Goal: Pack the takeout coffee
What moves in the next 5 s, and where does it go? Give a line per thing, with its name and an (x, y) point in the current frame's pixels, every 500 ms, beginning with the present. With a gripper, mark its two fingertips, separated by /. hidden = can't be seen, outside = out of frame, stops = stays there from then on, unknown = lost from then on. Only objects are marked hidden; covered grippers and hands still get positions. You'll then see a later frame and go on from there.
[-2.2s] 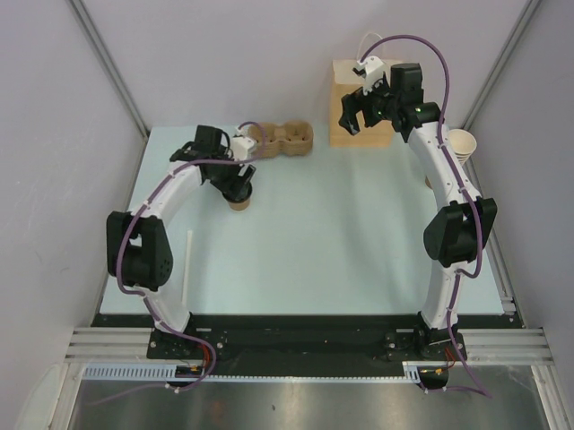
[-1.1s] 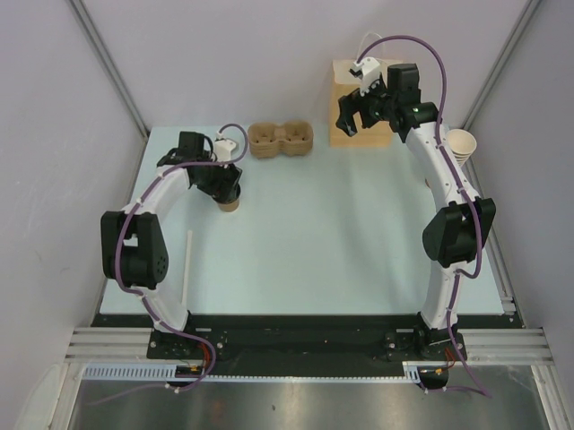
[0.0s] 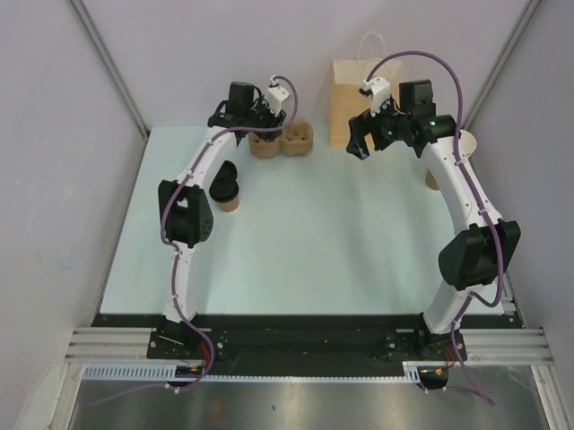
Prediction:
brown pulp two-cup carrier: (281, 136) (281, 136) (281, 136) (281, 136) (281, 136) (281, 135) (283, 125) (285, 112) (286, 184) (270, 250) (257, 261)
robot's left gripper: (273, 125)/(281, 133) (273, 135)/(280, 140) (274, 141)/(280, 145) (275, 141)/(278, 143) (275, 141)/(278, 142) (277, 141)/(277, 141) (278, 130)/(278, 130) (277, 113)/(277, 113) (274, 176)/(274, 176) (251, 260)/(251, 260) (239, 250)/(234, 271)
robot's right gripper: (348, 149)/(370, 133) (344, 155)/(366, 137) (344, 152)/(366, 134) (342, 153)/(364, 135) (342, 152)/(363, 134) (341, 152)/(362, 134) (338, 151)/(359, 132) (338, 145)/(360, 126) (357, 132)/(382, 115) (365, 123)/(391, 107) (363, 109)/(390, 92)

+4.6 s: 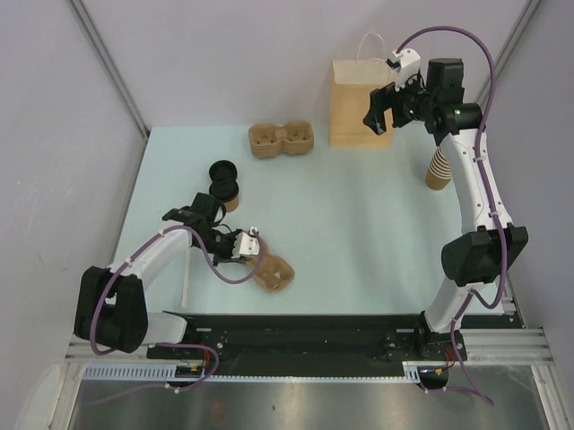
brown paper bag with white handles: (364, 103) (364, 103) (364, 103) (363, 104) (358, 118) (364, 163) (363, 234) (393, 275) (401, 287) (404, 293) (404, 293)
robot's left gripper: (245, 262)/(245, 262) (241, 237)/(236, 267) (245, 208)/(249, 241) (245, 208)/(251, 240) (245, 197)/(253, 228) (240, 173)/(256, 201) (252, 171)/(269, 194) (278, 176)/(293, 201) (328, 220)/(333, 255) (372, 231)/(379, 272) (396, 269)/(400, 303)
robot's right gripper: (364, 121)/(390, 105) (360, 101)/(387, 82) (332, 97)/(353, 76) (340, 86)/(342, 84) (343, 83)/(343, 83) (344, 125)/(344, 125) (343, 241)/(341, 233) (368, 213)/(389, 171) (375, 185)/(407, 159) (362, 155)/(394, 135) (366, 142)/(401, 124)

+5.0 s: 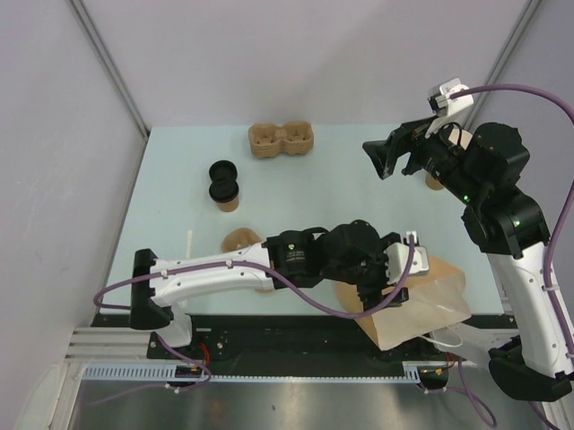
brown pulp two-cup carrier: (255, 260) (255, 260) (255, 260) (255, 260) (255, 260) (255, 260) (255, 260) (255, 260) (255, 260) (255, 256) (247, 214)
brown paper bag with white handles: (404, 293) (380, 253) (361, 254) (356, 253) (355, 251) (356, 247) (344, 244) (342, 239) stops
robot's left gripper: (396, 269)/(401, 303) (367, 236)/(367, 236) (346, 224)/(346, 224) (333, 219)/(333, 219) (331, 221)/(331, 221) (313, 221)/(333, 237) (237, 213)/(261, 223) (226, 239)/(239, 240) (219, 233)/(233, 235) (226, 241)/(230, 242) (218, 191)/(218, 191)
robot's right gripper: (366, 142)/(401, 124) (386, 131)/(425, 119) (410, 172)/(445, 158) (395, 201)/(418, 190) (394, 220)/(405, 215) (398, 207)/(398, 207) (376, 200)/(376, 200) (366, 192)/(366, 192) stops

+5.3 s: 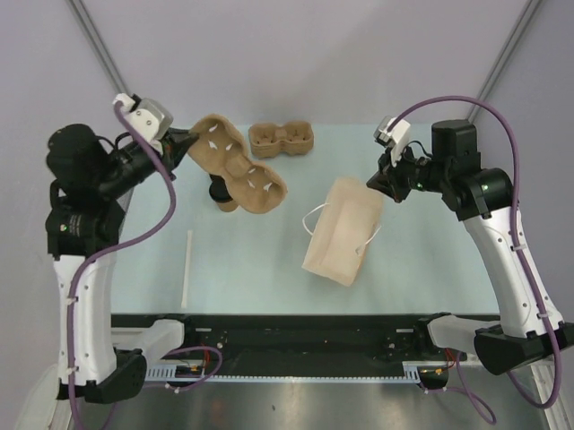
brown pulp two-cup carrier: (237, 164) (309, 187) (341, 211) (350, 223) (338, 221) (328, 214) (326, 221) (328, 236) (332, 247) (339, 250) (340, 241)
brown paper bag with white handles: (343, 231) (344, 230) (348, 230) (350, 230) (345, 229) (344, 228) (343, 228) (345, 233) (345, 239) (337, 249) (330, 256)
robot's left gripper: (199, 133)/(199, 133) (285, 141)/(285, 141) (326, 181)/(326, 181) (326, 201)/(326, 201) (312, 195)/(312, 195) (308, 188)/(308, 188) (307, 186)/(307, 186) (316, 214)/(316, 214) (317, 217)/(317, 217) (331, 222)/(331, 222) (332, 209)/(332, 209)
robot's right gripper: (368, 183)/(368, 183) (366, 180)/(366, 180) (367, 181)/(367, 181) (366, 181)/(366, 181) (366, 181)/(366, 181) (366, 181)/(366, 181) (365, 181)/(365, 181) (360, 194)/(364, 185) (363, 193)/(363, 193) (344, 200)/(344, 200) (337, 207)/(337, 207)

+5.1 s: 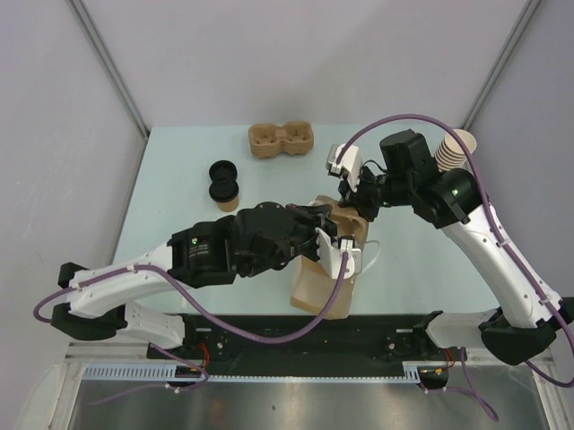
brown pulp two-cup carrier: (340, 240) (338, 241) (338, 239) (335, 235) (330, 244) (325, 249) (322, 256) (319, 261) (317, 261) (316, 255) (315, 255)
brown paper bag with white handles: (329, 257) (331, 254) (332, 253) (326, 253) (325, 252) (320, 251) (318, 250) (317, 251) (316, 252) (310, 257) (309, 258)
robot's left gripper: (332, 209)/(332, 209) (330, 227)/(330, 227) (331, 221)/(331, 221) (324, 207)/(324, 207) (326, 220)/(326, 220) (325, 215)/(325, 215) (323, 224)/(323, 224) (322, 237)/(322, 237) (323, 224)/(323, 246) (324, 207)/(327, 242) (324, 202)/(327, 238)

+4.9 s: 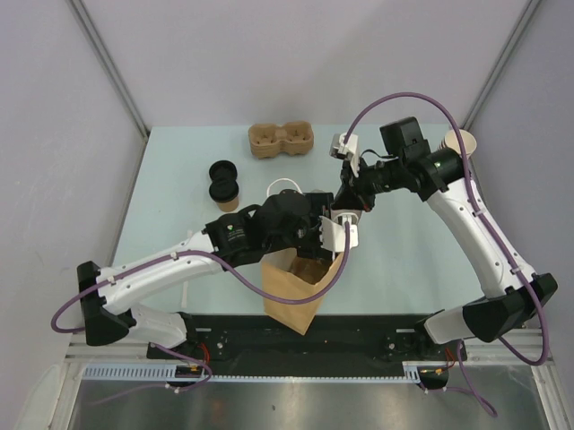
brown paper bag with white handles: (309, 259) (310, 256) (312, 253) (315, 252) (319, 254) (320, 254) (319, 264) (316, 261) (314, 258) stops
robot's left gripper: (324, 202)/(327, 238) (318, 208)/(320, 245) (322, 224)/(312, 257) (326, 216)/(319, 251) (317, 197)/(319, 237) (310, 196)/(319, 244) (237, 140)/(266, 158) (208, 172)/(236, 178) (209, 175)/(234, 183) (210, 181)/(234, 189) (211, 184)/(234, 191)

